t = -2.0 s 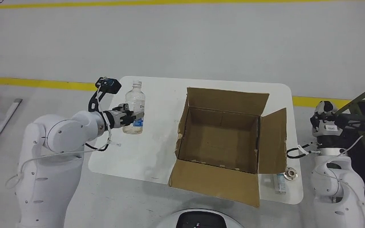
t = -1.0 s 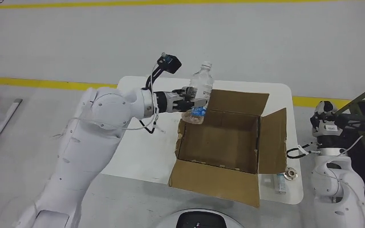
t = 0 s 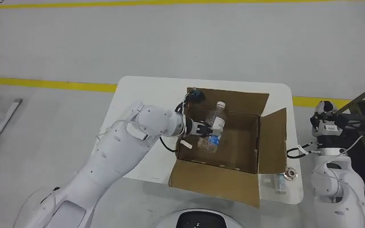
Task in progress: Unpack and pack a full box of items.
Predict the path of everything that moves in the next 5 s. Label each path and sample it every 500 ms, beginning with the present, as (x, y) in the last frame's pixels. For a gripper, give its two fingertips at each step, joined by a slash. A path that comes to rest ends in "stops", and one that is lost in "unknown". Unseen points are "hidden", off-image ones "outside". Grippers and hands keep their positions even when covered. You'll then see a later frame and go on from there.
clear plastic water bottle: (213, 129) (211, 131) (210, 134) (211, 139) (212, 143) (213, 146) stops
robot's left gripper: (208, 130)/(220, 133) (204, 140)/(217, 141) (202, 139)/(214, 140) (206, 144)/(219, 147) (198, 143)/(224, 148) (198, 127)/(230, 136) (181, 113)/(215, 127) (174, 101)/(211, 112) (166, 101)/(203, 107) stops
robot's right gripper: (321, 100)/(321, 100) (321, 100)/(321, 100) (321, 100)/(321, 100) (321, 100)/(321, 100) (321, 100)/(321, 100) (321, 100)/(321, 100) (316, 99)/(317, 99) (305, 108)/(305, 108) (306, 114)/(307, 114) (322, 124)/(322, 124) (317, 155)/(318, 155)

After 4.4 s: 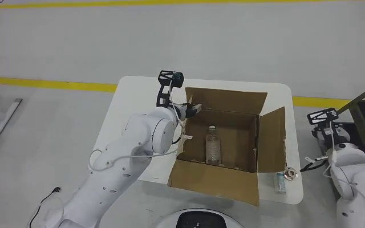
small white spray bottle: (280, 181) (280, 181) (280, 181) (280, 181) (280, 181) (280, 181) (280, 181) (286, 173) (294, 162) (302, 152) (276, 151)
robot's right gripper: (319, 118)/(320, 118) (317, 155)/(317, 155) (312, 156)/(312, 156) (292, 182)/(292, 182) (290, 181)/(291, 181) (278, 179)/(292, 179) (272, 178)/(289, 179) (270, 179)/(286, 179) (272, 179)/(282, 180) (293, 154)/(303, 155) (279, 148)/(285, 146)

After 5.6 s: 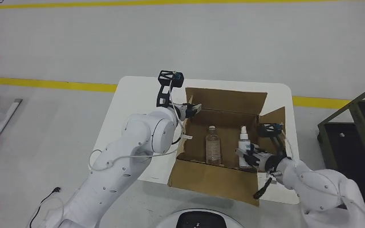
small white spray bottle: (245, 149) (238, 146) (215, 148) (206, 144) (196, 141) (192, 141) stops
robot's left gripper: (166, 101)/(203, 107) (166, 101)/(203, 107) (155, 95)/(192, 99) (150, 96)/(187, 99) stops
robot's right gripper: (236, 151)/(244, 150) (231, 148)/(239, 148) (208, 149)/(215, 149) (199, 143)/(206, 144) (189, 140)/(214, 142) (241, 120)/(256, 121) (316, 144)/(317, 144) (318, 166)/(318, 166) (292, 153)/(293, 153) (289, 148)/(293, 147) (279, 149)/(291, 148)

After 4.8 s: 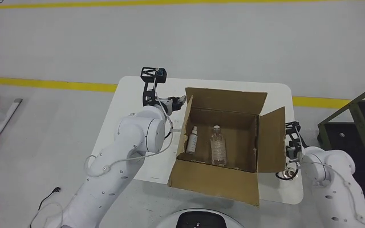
green-handled adjustable wrench: hidden hidden hidden hidden hidden (317, 103) (258, 117) (250, 116) stops
robot's right gripper: (282, 148)/(292, 147) (276, 151)/(288, 149) (274, 152)/(286, 151) (274, 153)/(283, 152) (284, 141)/(285, 141) (314, 106)/(315, 106) (272, 119)/(272, 119) (250, 130)/(250, 130) (250, 126)/(252, 126) (243, 117)/(260, 111) (250, 116)/(269, 111)

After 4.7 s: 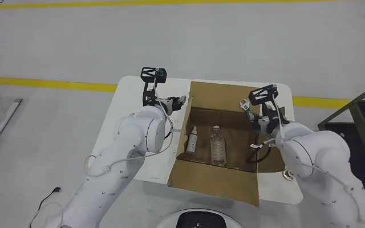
clear plastic water bottle: (218, 147) (218, 147) (218, 147) (218, 147) (218, 147) (218, 147) (218, 147) (218, 147) (218, 147) (218, 147) (210, 147)
green-handled adjustable wrench: (250, 116) (250, 116) (249, 117) (249, 117) (249, 117) (249, 117) (249, 116) (247, 115) (233, 146) (229, 146) hidden
robot's right gripper: (246, 116)/(265, 110) (248, 118)/(267, 114) (246, 118)/(265, 115) (245, 119)/(263, 116) (246, 119)/(263, 116) (245, 120)/(260, 117) (249, 119)/(252, 118) (244, 117)/(246, 116) (231, 146)/(233, 145) (232, 146)/(234, 145) (222, 147)/(224, 146)

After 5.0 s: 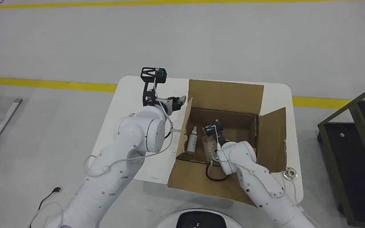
round metal flange: (290, 174) (290, 174) hidden (290, 174) (290, 174) (290, 174) (290, 174) (290, 174) (290, 174) (290, 174) (298, 155)
robot's right gripper: (222, 147)/(224, 146) (215, 146)/(223, 142) (215, 134)/(249, 123) (309, 122)/(330, 121) (318, 170)/(318, 170) (314, 176)/(315, 175) (291, 174)/(305, 172) (286, 174)/(301, 172) (286, 175)/(297, 173) (287, 174)/(294, 173) (293, 160)/(300, 159)

